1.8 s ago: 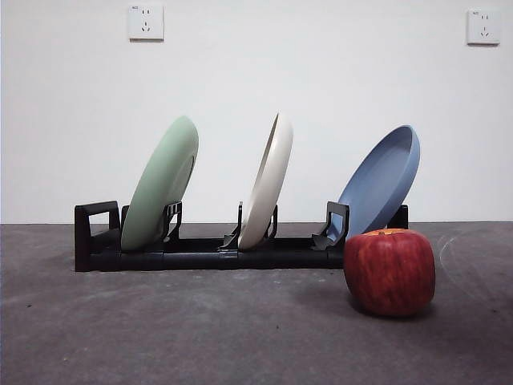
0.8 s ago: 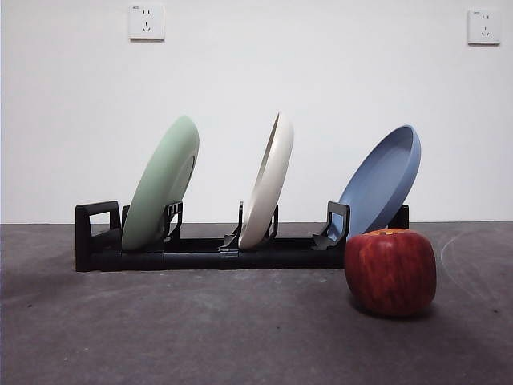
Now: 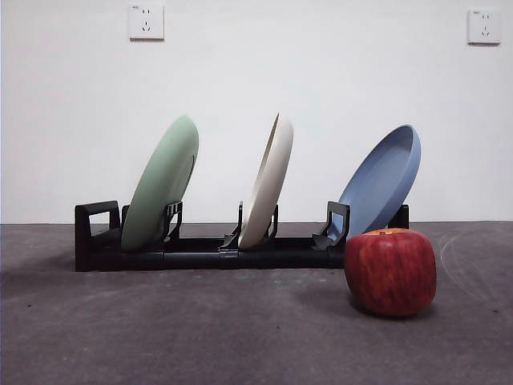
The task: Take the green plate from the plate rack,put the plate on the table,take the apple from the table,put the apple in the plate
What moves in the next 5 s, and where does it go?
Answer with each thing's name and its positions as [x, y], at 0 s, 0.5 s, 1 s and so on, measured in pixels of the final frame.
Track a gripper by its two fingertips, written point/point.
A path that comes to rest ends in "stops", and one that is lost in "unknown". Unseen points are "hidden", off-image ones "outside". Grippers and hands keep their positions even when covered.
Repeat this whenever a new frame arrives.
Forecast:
green plate: [160, 183] [160, 183] [160, 183] [160, 183] [160, 183] [159, 182] [158, 167] [168, 111] hidden [66, 22] [92, 123]
left gripper: outside outside outside [146, 78]/[200, 43] [157, 114]/[213, 92] [167, 138]/[205, 126] [182, 126]/[192, 125] [188, 70]/[198, 68] outside outside [172, 170]/[192, 176]

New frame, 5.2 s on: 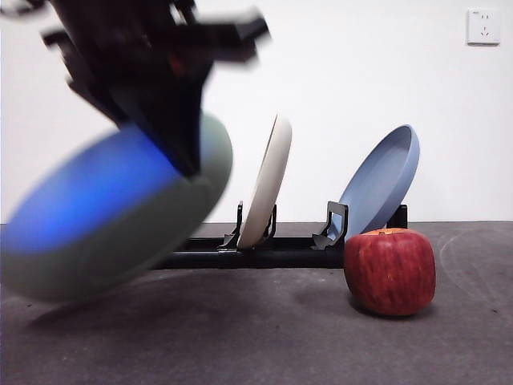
green plate: [115, 208] [140, 254] [141, 286] [141, 298] stops
red apple: [390, 272] [390, 272] [390, 272] [390, 272] [390, 272] [390, 272] [389, 272] [386, 271] [363, 249] [261, 124] [184, 103]
left gripper: [172, 170]/[192, 176] [195, 249]/[219, 263] [182, 307]/[212, 327] [170, 166]/[204, 167] outside outside outside outside outside outside outside
right gripper: outside outside outside outside [414, 26]/[487, 81] [382, 128]/[461, 161] [347, 206]/[430, 219] [335, 267]/[423, 265] [321, 239]/[402, 238] [225, 105]/[298, 132] [146, 78]/[222, 119]

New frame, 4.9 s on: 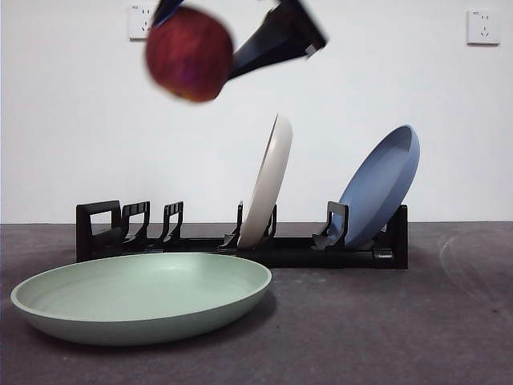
red apple: [190, 55] [171, 220] [165, 255] [163, 268] stops
right gripper: [152, 26]/[225, 79] [130, 207]/[212, 217] [125, 248]/[207, 250] [123, 263]/[205, 262] [114, 232]/[200, 237] [128, 120]/[212, 145] outside outside outside outside outside

